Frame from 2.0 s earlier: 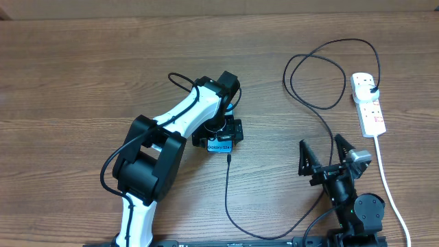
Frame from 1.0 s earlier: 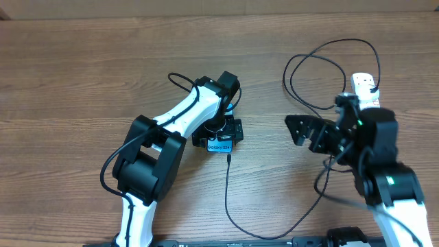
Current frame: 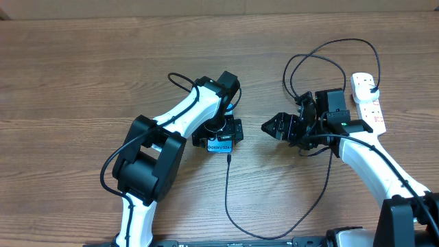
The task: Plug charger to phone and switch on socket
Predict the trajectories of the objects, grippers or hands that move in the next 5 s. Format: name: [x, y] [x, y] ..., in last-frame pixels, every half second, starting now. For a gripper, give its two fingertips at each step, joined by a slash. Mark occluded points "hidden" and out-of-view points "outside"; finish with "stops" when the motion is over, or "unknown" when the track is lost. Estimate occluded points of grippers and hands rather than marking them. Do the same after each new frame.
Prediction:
Galaxy smartphone with blue screen: [220, 128] [220, 128] [220, 128] [219, 128] [216, 128] [216, 128] [216, 128] [217, 129] [222, 134] [232, 136] [235, 136]
robot's left gripper: [204, 147]/[235, 143] [204, 147]/[235, 143] [204, 147]/[235, 143] [198, 146]/[227, 143] [200, 124]/[231, 121] [201, 122]/[232, 120] [205, 118]/[236, 118] [205, 124]/[230, 129] [209, 131]/[231, 134] [225, 137]/[245, 133] [227, 137]/[249, 133]
robot's right gripper: [263, 128]/[282, 135] [262, 126]/[284, 134] [262, 126]/[284, 134] [262, 126]/[284, 134] [262, 126]/[284, 134] [263, 126]/[285, 134] [263, 125]/[286, 133] [263, 125]/[286, 133] [253, 129]/[274, 137] [235, 139]/[254, 144] [236, 143]/[240, 144]

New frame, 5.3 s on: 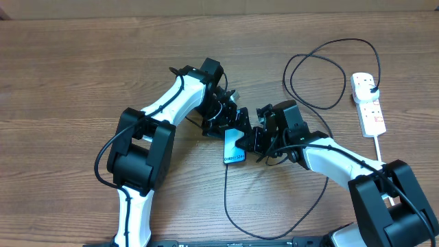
Galaxy smartphone with blue screen: [235, 137] [237, 139] [237, 140] [237, 140] [237, 140] [237, 140] [237, 140] [236, 139] [236, 131] [239, 105] [239, 98]
robot's left gripper: [226, 137]/[252, 132] [225, 138]/[251, 134] [223, 139]/[249, 135] [222, 132]/[249, 130] [221, 128]/[248, 128] [221, 127]/[248, 128] [221, 127]/[248, 128] [221, 126]/[248, 127] [231, 121]/[251, 118] [246, 98]/[250, 97] [249, 94]/[249, 94]
robot's right gripper: [238, 144]/[238, 144] [241, 147]/[241, 147] [241, 147]/[241, 147] [241, 148]/[241, 148] [241, 147]/[241, 147] [241, 147]/[241, 147] [241, 147]/[241, 147] [241, 147]/[241, 147] [243, 135]/[243, 135] [242, 113]/[242, 113] [242, 110]/[242, 110]

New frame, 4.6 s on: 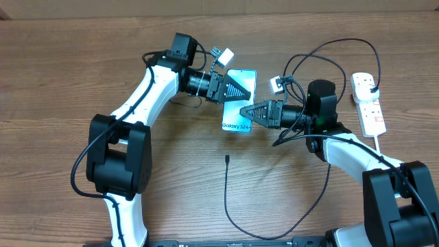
Galaxy smartphone with blue screen: [239, 100] [237, 100] [228, 110] [212, 128] [221, 120] [219, 112] [215, 108] stops
robot's left gripper: [248, 97]/[251, 95] [249, 94]/[249, 94] [230, 109]/[231, 109] [215, 130]/[215, 130] [228, 119]/[229, 119] [228, 107]/[228, 107] [220, 104]/[220, 104] stops
robot's right gripper: [242, 112]/[242, 112] [242, 109]/[243, 111] [240, 125]/[249, 134] [239, 147]/[261, 156] [237, 151]/[257, 158] [240, 153]/[261, 161] [231, 159]/[252, 164] [230, 154]/[248, 159] [226, 152]/[243, 156] [221, 157]/[232, 159] [226, 166]/[233, 167]

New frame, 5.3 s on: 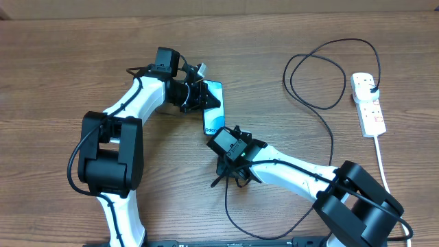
Galaxy smartphone with blue screen: [213, 108] [214, 107] [216, 106] [220, 105] [225, 106] [233, 109] [230, 107] [227, 104] [224, 102] [227, 104] [230, 106]
black charger cable plug: hidden [220, 155] [223, 152] [227, 146] [230, 142] [230, 143] [229, 142] stops
robot's left gripper: [219, 104]/[219, 104] [219, 103]/[219, 103] [225, 102]/[225, 102] [231, 101]/[231, 101] [232, 101]/[232, 101] [241, 105]/[241, 105] [238, 102]/[238, 102] [231, 97]/[232, 97] [231, 97]/[231, 97] [238, 101]/[238, 101] [239, 101]/[239, 101]
robot's right gripper: [230, 168]/[230, 168] [228, 170]/[228, 170] [216, 160]/[216, 160] [224, 161]/[224, 161] [230, 150]/[230, 150] [227, 152]/[227, 152] [225, 152]/[225, 152] [225, 152]/[225, 152] [223, 153]/[223, 153] stops

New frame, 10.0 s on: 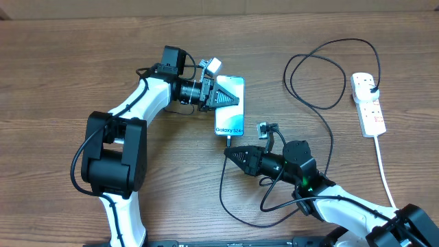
robot's right gripper: [227, 151]/[227, 151] [226, 152]/[226, 152] [226, 152]/[226, 152] [227, 151]/[227, 151] [228, 148]/[228, 148] [228, 147]/[228, 147] [229, 146]/[229, 146] [228, 147]/[228, 147] [229, 144]/[229, 144] [227, 144]/[227, 144] [227, 141]/[227, 141]

